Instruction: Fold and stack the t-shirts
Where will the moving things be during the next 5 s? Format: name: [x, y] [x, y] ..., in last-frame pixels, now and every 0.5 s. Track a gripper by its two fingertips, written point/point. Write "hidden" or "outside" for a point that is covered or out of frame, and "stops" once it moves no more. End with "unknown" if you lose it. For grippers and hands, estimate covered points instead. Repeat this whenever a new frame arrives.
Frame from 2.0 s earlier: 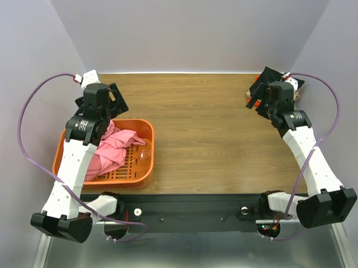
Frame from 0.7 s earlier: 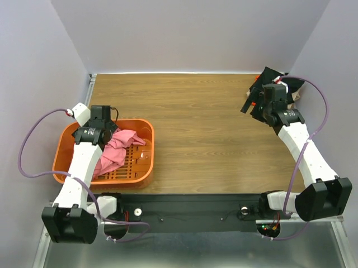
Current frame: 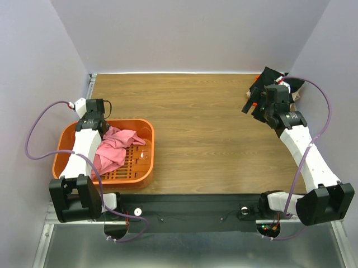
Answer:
bright pink t-shirt: [107, 150] [107, 147] [101, 116] [153, 73] [196, 75] [214, 92] [217, 120] stops
robot's left gripper: [97, 132]/[99, 131] [95, 123]/[95, 123] [92, 62]/[92, 62] [145, 8]/[145, 8] outside [213, 46]/[220, 43] [192, 113]/[209, 111] [193, 131]/[211, 133] [177, 147]/[195, 149] [165, 159]/[183, 159] [160, 162]/[179, 161]
robot's right gripper: [245, 107]/[263, 115] [244, 108]/[262, 117] [243, 107]/[261, 115] [243, 106]/[260, 114] [247, 108]/[265, 117] [253, 106]/[272, 116] [244, 124]/[261, 132] [234, 149]/[248, 156] [227, 156]/[241, 161] [224, 156]/[238, 161] [222, 156]/[235, 159]

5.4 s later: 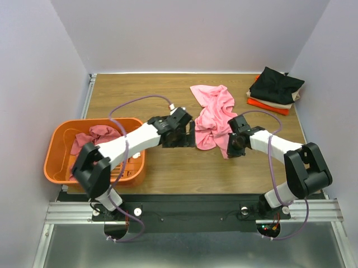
bright pink t-shirt: [216, 120] [215, 118] [214, 117] [213, 113] [215, 115] [221, 120] [223, 122] stops
robot's left gripper: [174, 146]/[193, 146] [183, 147]/[199, 150] [190, 144]/[202, 146] [187, 135]/[187, 135] [170, 93]/[180, 95] [165, 123]/[182, 126] [174, 114]/[190, 115] [178, 114]/[191, 115] [184, 115]/[186, 116] [181, 115]/[188, 115] [185, 116]/[186, 116]
robot's right gripper: [228, 156]/[228, 156] [225, 145]/[225, 145] [225, 143]/[225, 143] [237, 120]/[237, 120] [287, 87]/[287, 87] [286, 110]/[286, 110] [275, 118]/[275, 118] [272, 117]/[272, 117] stops

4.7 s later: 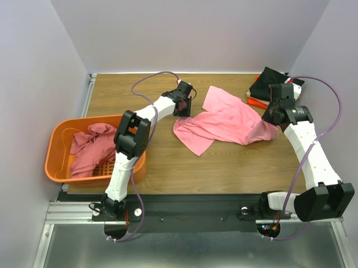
bright pink t-shirt: [223, 122] [223, 122] [218, 117] [216, 101] [239, 105] [233, 122] [228, 97] [236, 85] [235, 117] [225, 127] [216, 120]
robot's left gripper: [182, 115]/[188, 116] [186, 116]/[186, 116] [179, 89]/[179, 89] [147, 63]/[147, 63] [119, 60]/[119, 60] [169, 71]/[169, 71] [159, 50]/[159, 50] [138, 43]/[138, 43] [152, 53]/[152, 53] [146, 87]/[162, 80] [172, 80]/[189, 76]
robot's right gripper: [270, 117]/[270, 117] [269, 118]/[269, 118] [276, 103]/[276, 103] [314, 52]/[314, 52] outside [295, 46]/[295, 46] [294, 44]/[294, 44] [344, 31]/[344, 31] [349, 18]/[349, 18] [233, 71]/[249, 76] [248, 82]/[267, 87]

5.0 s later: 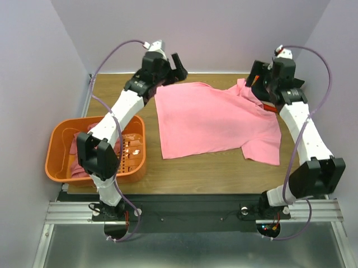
robot's left gripper: [169, 78]/[186, 73] [174, 126]/[193, 125] [163, 150]/[182, 146] [164, 158]/[181, 151] [163, 162]/[178, 155] [168, 159]/[174, 156] [174, 154]/[174, 154] [176, 147]/[176, 147] [174, 148]/[174, 148] [172, 148]/[172, 148] [169, 147]/[169, 147]
robot's right gripper: [248, 78]/[267, 83] [251, 124]/[268, 132] [256, 128]/[271, 139] [261, 130]/[275, 142] [262, 130]/[276, 143] [264, 134]/[277, 147] [267, 143]/[278, 158] [275, 150]/[287, 165] [274, 155]/[281, 165] [278, 161]/[278, 161] [283, 148]/[283, 148]

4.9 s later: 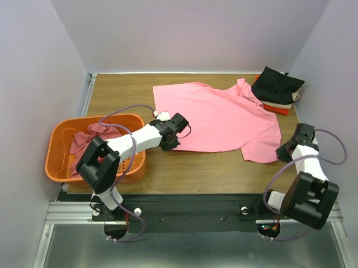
bright pink t-shirt: [218, 119] [216, 122] [217, 127] [219, 133] [218, 131] [217, 130] [216, 129] [216, 128] [215, 127] stops
robot's left gripper: [171, 147]/[171, 147] [167, 148]/[167, 148] [163, 152]/[163, 152] [165, 158]/[165, 158] [167, 159]/[167, 159] [168, 151]/[168, 151] [166, 149]/[166, 149] [163, 149]/[163, 149] [161, 147]/[161, 147] [161, 140]/[161, 140] [157, 138]/[165, 136]
robot's right gripper: [279, 156]/[279, 156] [286, 147]/[286, 147] [296, 146]/[296, 146] [294, 153]/[294, 153] [287, 146]/[287, 146] [280, 133]/[280, 133] [277, 126]/[277, 126] [271, 121]/[271, 121] [267, 120]/[267, 120] [267, 116]/[267, 116] [263, 111]/[272, 116]

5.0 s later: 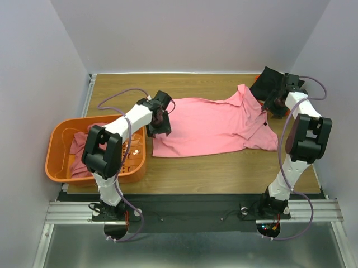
bright pink t-shirt: [215, 125] [215, 125] [215, 125] [215, 125] [217, 126] [220, 127] [228, 130] stops
robot's left gripper: [155, 137]/[167, 134] [169, 125]/[187, 124] [178, 147]/[196, 148] [181, 150]/[198, 151] [182, 150]/[198, 151] [186, 155]/[202, 157] [178, 149]/[196, 149] [171, 151]/[185, 150] [172, 150]/[181, 150] [175, 150]/[177, 150] [173, 150]/[174, 150]
robot's right gripper: [263, 111]/[272, 117] [271, 129]/[280, 134] [271, 141]/[278, 145] [274, 144]/[275, 145] [284, 136]/[284, 136] [293, 140]/[294, 141] [292, 135]/[301, 141] [267, 126]/[279, 131] [263, 128]/[275, 134] stops

